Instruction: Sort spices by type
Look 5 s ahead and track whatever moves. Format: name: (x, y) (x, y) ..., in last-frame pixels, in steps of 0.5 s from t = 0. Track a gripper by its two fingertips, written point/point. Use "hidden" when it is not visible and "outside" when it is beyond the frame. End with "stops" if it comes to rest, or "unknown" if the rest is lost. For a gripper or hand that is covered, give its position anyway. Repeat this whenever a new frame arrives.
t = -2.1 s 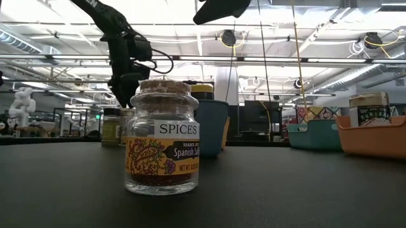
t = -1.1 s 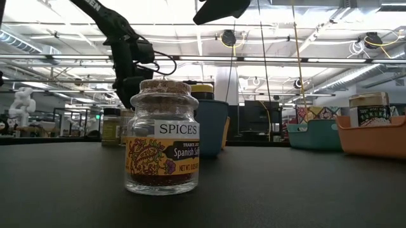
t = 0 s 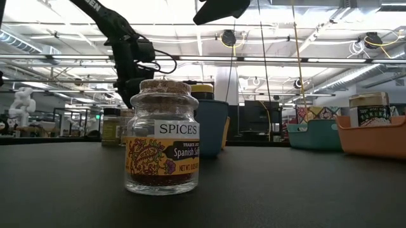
furikake jar with beige lid: (130, 127) (130, 127) (130, 127) (130, 127) (130, 127) (131, 107) (139, 60) (161, 36) (199, 72) (238, 109) (241, 110)
left gripper: (129, 111)/(139, 112) (128, 111)/(138, 112) (123, 111)/(132, 113) (125, 119)/(132, 119) (127, 127)/(133, 125) (132, 111)/(130, 108) (142, 66)/(137, 65) (162, 36)/(156, 40) (198, 75)/(191, 75) (235, 115)/(227, 110) (233, 84)/(227, 84)
right gripper: (199, 0)/(193, 22) (199, 1)/(194, 23) (199, 1)/(195, 23) (200, 2)/(196, 25) (200, 3)/(197, 26) (201, 3)/(197, 26) (212, 5)/(209, 30) (265, 13)/(260, 44) (311, 20)/(303, 41) (357, 27)/(346, 38) (353, 22)/(343, 35)

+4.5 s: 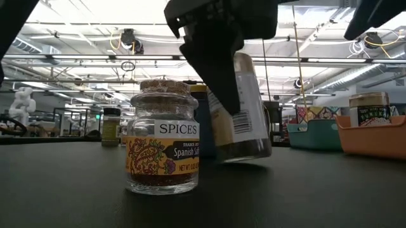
furikake jar with beige lid: (238, 109) (241, 110) (244, 111) (246, 112) (246, 112) (245, 111) (245, 110) (246, 110) stops
left gripper: (235, 115)/(227, 110) (233, 84)/(227, 84) (232, 54)/(227, 58) (231, 36)/(227, 42) outside outside outside (131, 0)/(125, 0) (133, 0)/(126, 0) (134, 0)/(127, 1) (135, 0)/(133, 5)
right gripper: (357, 27)/(346, 38) (353, 22)/(343, 35) (350, 18)/(339, 32) (325, 11)/(315, 25) (270, 0)/(261, 13) (254, 18)/(249, 31) (239, 36)/(237, 49) (227, 43)/(226, 61) (219, 35)/(216, 64) (237, 61)/(232, 72) (237, 76)/(232, 82)

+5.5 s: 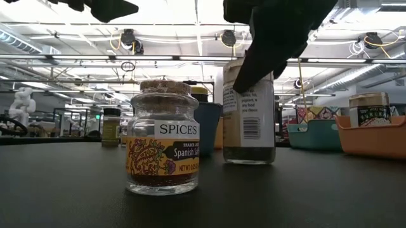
furikake jar with beige lid: (249, 111) (306, 53) (373, 47) (395, 75) (405, 112) (405, 120) stops
right gripper: (236, 91)/(233, 92) (298, 35)/(288, 41) (359, 32)/(351, 40) (384, 61)/(377, 65) (400, 98)/(395, 98) (398, 108)/(394, 105) (397, 108)/(393, 105) (402, 111)/(394, 104) (405, 106)/(404, 102) (405, 100)/(405, 95) outside

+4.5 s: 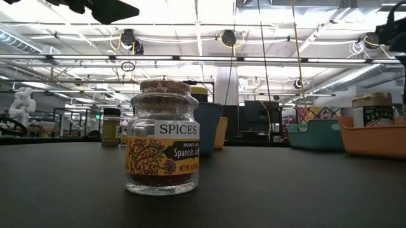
furikake jar with beige lid: hidden hidden hidden hidden hidden hidden hidden hidden hidden (41, 71) (106, 92)
left gripper: (137, 0)/(140, 12) outside outside outside outside outside outside outside outside (36, 37)/(49, 46) (97, 62)/(110, 69)

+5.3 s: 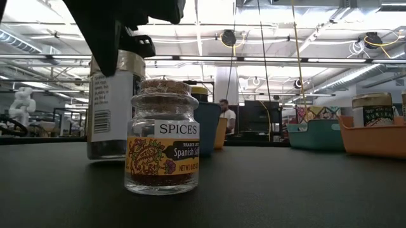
furikake jar with beige lid: (115, 105) (114, 108) (112, 110) (111, 110) (111, 110) (111, 110) (111, 110) (111, 110) (123, 92) (212, 5) (304, 14)
left gripper: (108, 77)/(119, 81) (94, 72)/(117, 79) (106, 50)/(119, 50) (116, 33)/(119, 33) (114, 28)/(116, 35) (112, 23)/(113, 37) (109, 18)/(113, 35) (105, 13)/(115, 32) (107, 10)/(118, 30) (107, 10)/(119, 32) (115, 3)/(125, 25)
right gripper: outside outside (216, 0)/(226, 0) (191, 11)/(207, 14) (151, 30)/(175, 36) (111, 49)/(143, 59) (91, 61)/(123, 71) (86, 68)/(110, 77) (101, 50)/(122, 60) outside outside

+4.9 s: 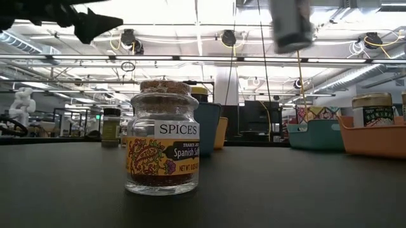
furikake jar with beige lid: (290, 6) (358, 45) (394, 83) (400, 101) (403, 111) (405, 118) hidden hidden hidden hidden hidden
left gripper: (112, 0)/(123, 22) (125, 13)/(132, 34) (132, 20)/(138, 41) (133, 22)/(139, 42) (133, 22)/(139, 42) (133, 22)/(139, 42) (133, 22)/(139, 42) (133, 22)/(139, 42) (133, 22)/(139, 42) (133, 23)/(139, 43) (132, 25)/(138, 44)
right gripper: outside (360, 43)/(365, 49) (370, 67)/(373, 70) (377, 85)/(379, 87) (383, 93)/(384, 95) (396, 101)/(392, 102) (400, 73)/(388, 76) (390, 25)/(376, 34) outside outside (140, 16)/(156, 65)

